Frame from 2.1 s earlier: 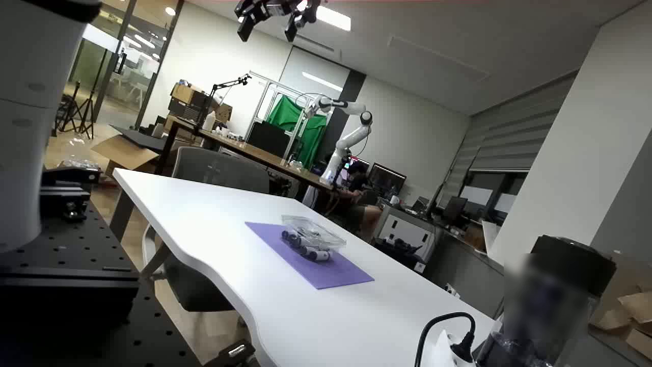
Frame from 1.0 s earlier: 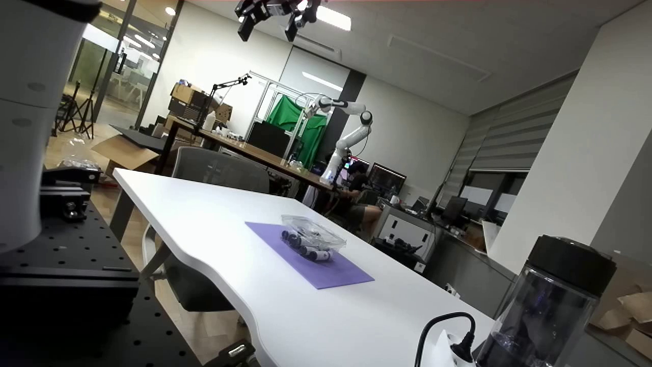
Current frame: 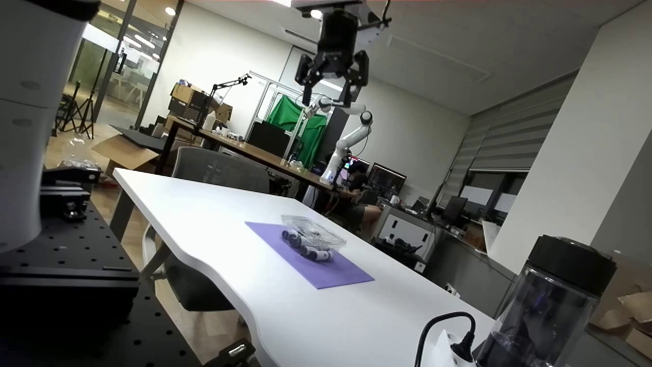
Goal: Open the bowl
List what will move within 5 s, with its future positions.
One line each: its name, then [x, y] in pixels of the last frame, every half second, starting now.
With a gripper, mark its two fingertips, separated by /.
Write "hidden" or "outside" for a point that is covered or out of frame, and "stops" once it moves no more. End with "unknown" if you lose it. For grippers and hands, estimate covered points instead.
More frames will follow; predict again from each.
gripper: [345, 105]/[307, 104] [357, 175]/[326, 168] [344, 204]/[316, 193] [345, 203]/[317, 191] [342, 222]/[317, 206] [340, 239]/[318, 220] [338, 246]/[319, 225] [328, 248]/[312, 225] [328, 248]/[312, 224] [330, 243]/[314, 219] [333, 238]/[317, 216]

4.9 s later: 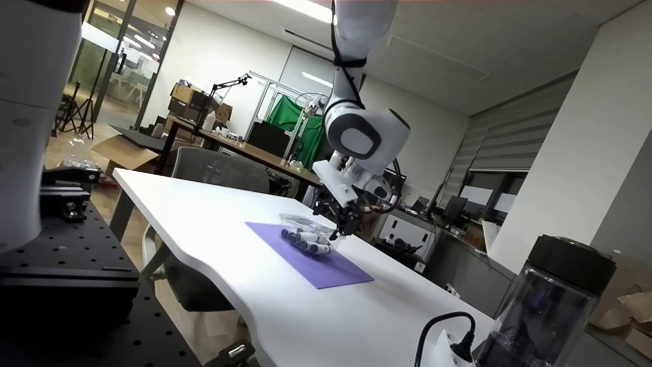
clear plastic lid: [312, 225] [314, 227] [314, 227] [314, 227] [315, 223] [320, 215] [319, 217] [320, 213] [327, 211] [333, 228] [339, 246]
gripper: [333, 239]/[317, 216] [335, 241]/[319, 218] [336, 243]/[320, 220] [332, 243]/[316, 219] [332, 237]/[319, 213] [337, 222]/[328, 198] [331, 232]/[325, 210] [331, 226]/[331, 206] [348, 213]/[350, 194] [350, 199]/[354, 181] [350, 205]/[353, 187]

